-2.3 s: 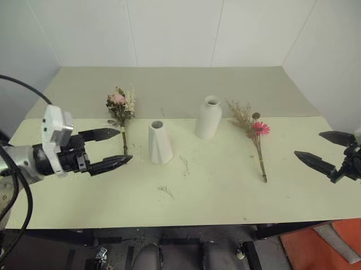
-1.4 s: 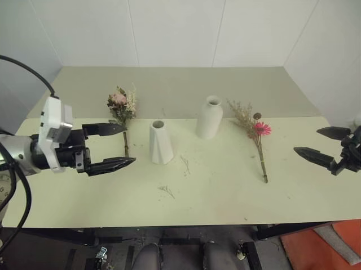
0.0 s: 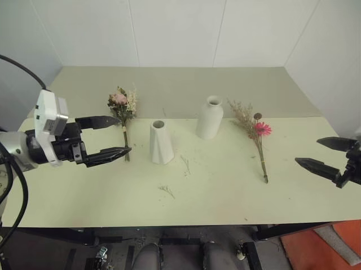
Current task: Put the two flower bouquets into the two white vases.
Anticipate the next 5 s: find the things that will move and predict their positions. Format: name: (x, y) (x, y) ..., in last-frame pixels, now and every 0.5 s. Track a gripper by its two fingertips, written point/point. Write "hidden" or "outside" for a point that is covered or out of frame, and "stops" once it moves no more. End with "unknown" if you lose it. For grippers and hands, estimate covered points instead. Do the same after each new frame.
magenta flower bouquet with dried grass: (253, 130) (253, 130) (253, 130) (253, 129) (267, 86) (288, 4) (249, 11) (232, 29) (218, 55) (198, 64) (196, 65)
pale pink rose bouquet: (122, 114) (122, 114) (122, 114) (122, 114) (122, 114) (120, 114) (114, 114) stops
left gripper: (120, 121)/(132, 148) (125, 110)/(138, 139) (158, 109)/(166, 139) (165, 116)/(171, 145) (162, 119)/(168, 148) (152, 115)/(160, 143) (131, 116)/(142, 142) (130, 118)/(141, 144) (128, 119)/(140, 145) (124, 114)/(137, 140) (49, 93)/(80, 99)
right gripper: (316, 141)/(294, 159) (312, 137)/(289, 152) (276, 125)/(257, 147) (266, 120)/(254, 144) (272, 84)/(267, 99) (278, 18)/(276, 18) (238, 32)/(235, 32) (224, 53)/(221, 53) (209, 71)/(206, 71) (214, 88)/(195, 95) (239, 98)/(218, 112)

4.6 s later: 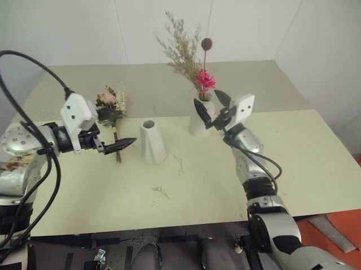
magenta flower bouquet with dried grass: (196, 65) (197, 65) (204, 67) stops
pale pink rose bouquet: (114, 114) (115, 114) (122, 114) (122, 114) (125, 112) (103, 64) (97, 16) (125, 21) (143, 32) (157, 43) (164, 52)
left gripper: (123, 113)/(137, 139) (56, 96)/(83, 101) (105, 115)/(108, 117) (128, 121)/(131, 122) (131, 128)/(133, 130) (115, 88)/(117, 86) (113, 35)/(115, 33) (138, 43)/(140, 42) (153, 62)/(154, 61) (162, 78)/(164, 78) (166, 88)/(168, 89)
right gripper: (214, 90)/(194, 98) (237, 100)/(217, 116) (226, 113)/(213, 140) (233, 111)/(217, 138) (235, 112)/(219, 139) (240, 114)/(222, 139) (250, 122)/(232, 147) (252, 136)/(233, 160) stops

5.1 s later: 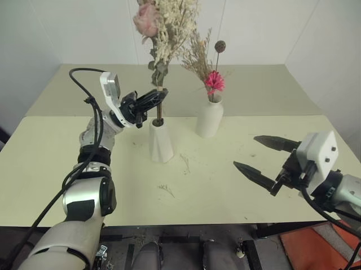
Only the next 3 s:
pale pink rose bouquet: (164, 53) (161, 62) (151, 74) (146, 91) stops
left gripper: (166, 89)/(168, 91) (163, 99)/(165, 101) (153, 102)/(161, 114) (137, 106)/(148, 121) (116, 109)/(122, 131) (107, 103)/(115, 133) (109, 103)/(117, 135)
right gripper: (253, 138)/(234, 162) (254, 138)/(234, 162) (253, 139)/(235, 164) (256, 138)/(238, 162) (272, 138)/(254, 162) (301, 133)/(283, 157) (302, 139)/(283, 163)

